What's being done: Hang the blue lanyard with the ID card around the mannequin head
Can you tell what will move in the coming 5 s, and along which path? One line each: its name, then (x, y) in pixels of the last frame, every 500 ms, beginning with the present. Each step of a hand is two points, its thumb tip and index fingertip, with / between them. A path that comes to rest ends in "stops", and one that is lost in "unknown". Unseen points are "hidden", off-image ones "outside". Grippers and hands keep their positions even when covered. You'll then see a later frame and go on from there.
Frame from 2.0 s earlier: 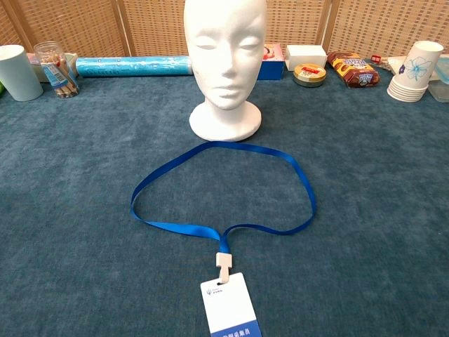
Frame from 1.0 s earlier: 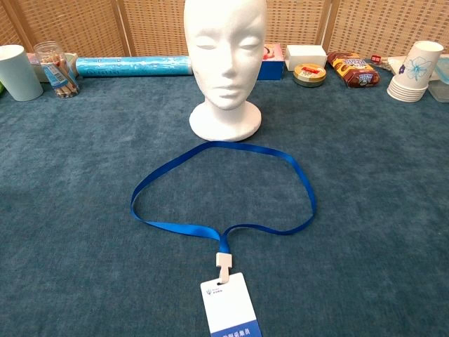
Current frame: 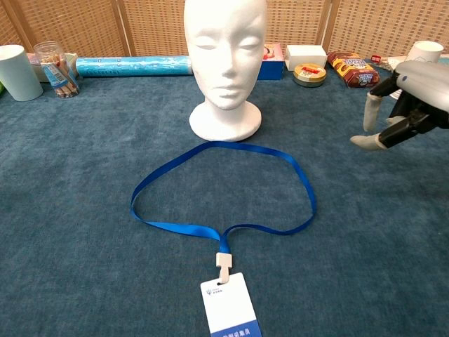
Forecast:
right robot hand: (352, 139)/(368, 129) (323, 159)/(340, 150) (303, 166)/(319, 156) (296, 167)/(312, 158) (296, 170)/(312, 160) (293, 169)/(309, 159) (290, 169)/(306, 159) (287, 171)/(302, 161) (285, 171)/(297, 165) (288, 171)/(295, 168) (286, 168)/(293, 164)

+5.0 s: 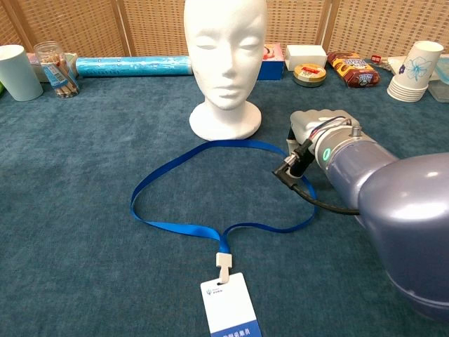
blue lanyard with ID card: (224, 238) (225, 238) (226, 238) (227, 239) (227, 240) (228, 240) (229, 242) (230, 243) (231, 244) stops
left robot hand: outside outside (63, 151)/(60, 129) (120, 159)/(114, 143) (142, 162)/(134, 145) (158, 164)/(149, 152) (163, 164)/(155, 155) (168, 168)/(159, 161) (168, 172)/(159, 166) (166, 168)/(159, 164) (162, 164)/(155, 160)
right robot hand: (286, 168)/(293, 164) (286, 169)/(293, 166) (286, 173)/(293, 168) (288, 176)/(294, 172) (295, 178)/(300, 174) (301, 179)/(306, 174) (306, 180)/(311, 176) (310, 182)/(315, 178) (313, 182)/(318, 178) (314, 183)/(319, 179) (313, 180)/(317, 176)

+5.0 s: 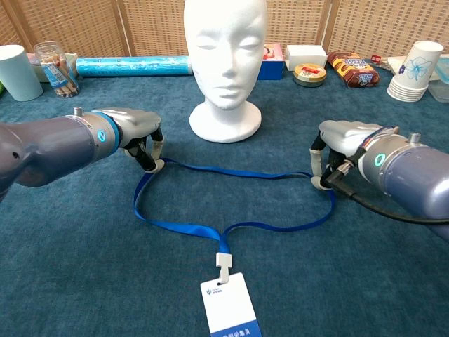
blue lanyard with ID card: (232, 246) (223, 228) (206, 191) (201, 114) (205, 98) (210, 79) (214, 75) (214, 74) (216, 74) (220, 72) (222, 74)
left robot hand: (162, 164)/(155, 160) (139, 124)/(131, 121) (105, 65)/(98, 62) outside outside outside outside outside outside outside outside
right robot hand: (313, 180)/(317, 176) (296, 136)/(302, 131) (296, 64)/(302, 59) outside outside outside outside outside outside outside outside

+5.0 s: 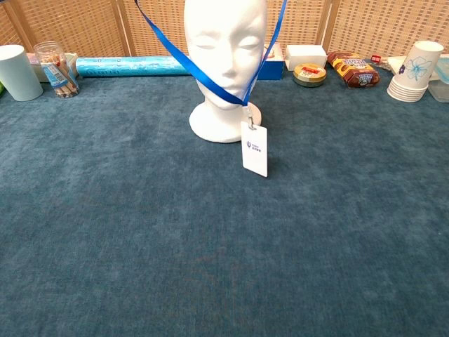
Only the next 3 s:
blue lanyard with ID card: (222, 74) (222, 75) (243, 118) (249, 128) stops
left robot hand: outside (134, 1)/(131, 0) (143, 19)/(141, 0) (131, 25)/(129, 0) (79, 35)/(73, 0) outside outside

